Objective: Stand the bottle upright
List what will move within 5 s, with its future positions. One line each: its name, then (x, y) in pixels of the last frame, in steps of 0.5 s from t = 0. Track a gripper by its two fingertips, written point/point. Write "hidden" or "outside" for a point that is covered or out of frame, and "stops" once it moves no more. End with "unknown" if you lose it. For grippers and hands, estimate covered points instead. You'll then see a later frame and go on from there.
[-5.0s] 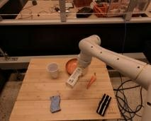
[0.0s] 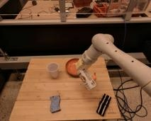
clear bottle with white label: (86, 79) (86, 77) (86, 76) (85, 75) (85, 74) (85, 72) (85, 71) (84, 70) (84, 71) (85, 75) (87, 78)
orange carrot: (92, 81) (92, 81) (92, 81) (92, 81) (92, 81) (92, 81) (92, 81) (92, 81) (92, 81) (92, 81) (97, 83)
robot's right gripper: (81, 70)/(80, 70) (81, 68)/(80, 68) (81, 67)/(80, 67) (80, 66)/(79, 66) (80, 65)/(79, 65) (80, 64)/(79, 65) (80, 64)/(79, 64) (80, 64)/(79, 64) (79, 65)/(78, 65) (81, 69)/(80, 70) (82, 75)/(82, 75)

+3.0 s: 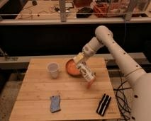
clear bottle with white label: (85, 71) (84, 70) (84, 71) (85, 75) (87, 78) (84, 76) (79, 72) (78, 73) (78, 74) (81, 76) (86, 81)
orange carrot: (92, 81) (92, 81) (92, 81) (92, 81) (97, 83) (96, 83) (95, 83) stops
robot's right gripper: (80, 64)/(79, 64) (80, 64)/(79, 64) (79, 65)/(78, 65) (81, 69)/(80, 70) (82, 75)/(82, 75) (79, 74)/(79, 75) (75, 70)/(76, 71) (76, 70)/(77, 71) (77, 71)/(78, 72) (81, 75)/(81, 75) (85, 78)/(85, 78)

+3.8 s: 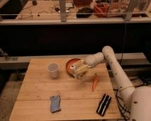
clear bottle with white label: (78, 73) (79, 75) (84, 79) (88, 82) (88, 82) (88, 83) (87, 83) (86, 83) (86, 83) (87, 84) (89, 85)
robot's right gripper: (76, 71)/(77, 71) (78, 73)/(79, 74) (84, 77)/(84, 78) (87, 79)/(88, 79) (88, 79)/(88, 80) (89, 79)/(89, 80) (87, 79)/(87, 80) (86, 79)/(86, 80) (86, 79)/(86, 80) (86, 80)/(86, 80) (90, 82)/(90, 83)

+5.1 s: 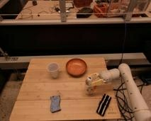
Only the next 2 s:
robot's right gripper: (90, 83)/(90, 84) (90, 83)/(91, 83) (88, 80)/(92, 86) (88, 77)/(95, 90) (88, 77)/(95, 90)

